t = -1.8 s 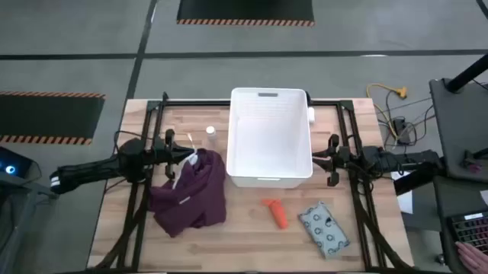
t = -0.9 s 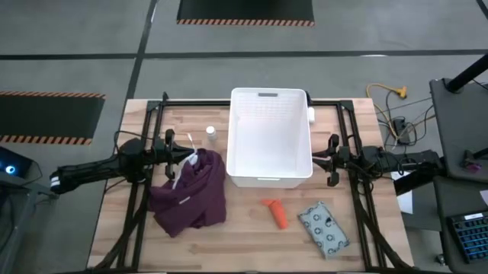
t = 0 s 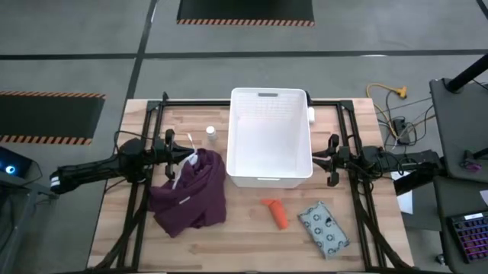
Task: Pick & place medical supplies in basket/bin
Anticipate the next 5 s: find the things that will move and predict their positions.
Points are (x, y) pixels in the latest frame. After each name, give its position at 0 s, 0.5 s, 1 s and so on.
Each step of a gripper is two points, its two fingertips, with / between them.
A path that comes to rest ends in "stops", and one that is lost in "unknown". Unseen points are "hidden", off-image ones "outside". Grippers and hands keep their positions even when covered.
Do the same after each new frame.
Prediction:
robot's right gripper: (309, 158)/(309, 155) (309, 158)/(309, 155) (320, 138)/(320, 134) (334, 112)/(341, 108) (326, 112)/(334, 110) (320, 99)/(328, 100) (310, 98)/(318, 100) (308, 107)/(317, 109) (306, 109)/(313, 111) (303, 111)/(310, 113) (305, 113)/(308, 114)

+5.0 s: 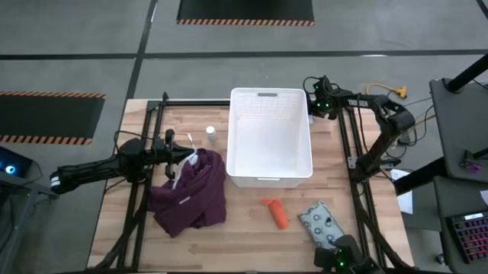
white gauze roll: (310, 116) (310, 112) (312, 99) (306, 93) (293, 97) hidden (247, 120) stops
robot's right gripper: (305, 113)/(308, 114) (308, 108)/(309, 109) (318, 83)/(319, 84) (300, 96)/(302, 95) (289, 94)/(291, 93) (282, 95)/(290, 90) (294, 126)/(298, 119) (311, 192)/(316, 183) (323, 212)/(334, 203) (327, 222)/(338, 213) (329, 224)/(340, 217)

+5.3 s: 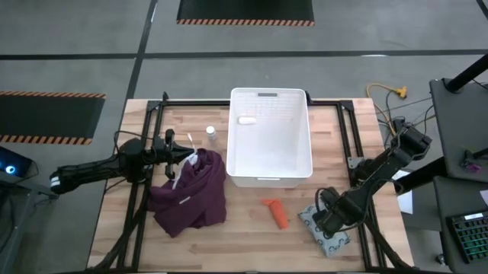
grey patterned pouch: (324, 229) (324, 228) (312, 223) (301, 217) (289, 193) (279, 113) (269, 106) (270, 113) (270, 119) (270, 124) (271, 127)
robot's right gripper: (328, 219)/(339, 213) (328, 219)/(335, 215) (331, 219)/(331, 219) (309, 226)/(309, 226) (293, 177)/(293, 177) (289, 103)/(289, 103) (281, 99)/(281, 99) (274, 106)/(274, 106) (274, 109)/(274, 109) (275, 113)/(275, 103) (270, 111)/(275, 99)

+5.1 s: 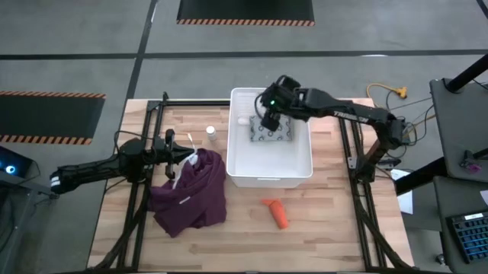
orange bandage roll: (277, 212) (277, 212) (277, 212) (277, 212) (277, 212) (277, 213) (274, 214) (266, 200) (265, 143) (258, 136) (263, 144)
robot's right gripper: (267, 108)/(273, 97) (274, 152)/(277, 140) (284, 228)/(288, 216) (281, 226)/(293, 215) (276, 221)/(289, 211) (275, 223)/(287, 214) (277, 224)/(281, 220) (268, 214)/(269, 209) (269, 147)/(271, 143) (267, 143)/(267, 139) (264, 153)/(265, 148)

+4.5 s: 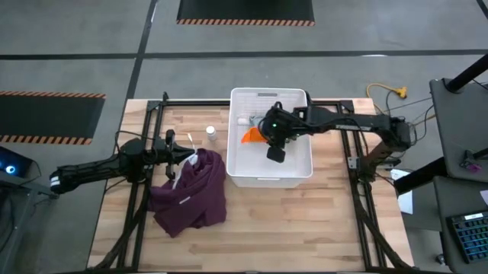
orange bandage roll: (258, 136) (263, 144) (268, 151) (271, 151) stops
robot's left gripper: (193, 151)/(193, 151) (193, 151)/(193, 151) (193, 151)/(193, 151) (193, 151)/(193, 152) (193, 151)/(193, 152) (191, 144)/(191, 146) (188, 117)/(191, 124) (207, 117)/(212, 123) (208, 119)/(214, 128) (210, 124)/(216, 134) (210, 125)/(216, 134)
robot's right gripper: (267, 143)/(267, 139) (264, 153)/(265, 148) (263, 151)/(265, 140) (267, 139)/(267, 126) (308, 156)/(305, 148) (313, 153)/(312, 150) stops

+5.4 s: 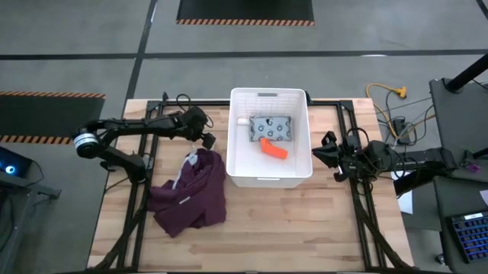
small white pill bottle: hidden hidden (210, 132) (209, 125) (227, 123) (246, 122) (252, 155) (255, 155) (247, 151) (241, 148) (240, 148)
robot's left gripper: (203, 132)/(212, 138) (204, 136)/(214, 140) (205, 141)/(212, 145) (208, 126)/(213, 128) (216, 106)/(219, 111) (242, 117)/(244, 124) (245, 122)/(249, 134) (233, 121)/(234, 127) (196, 148)/(196, 148) (191, 156)/(191, 156) (191, 158)/(191, 158)

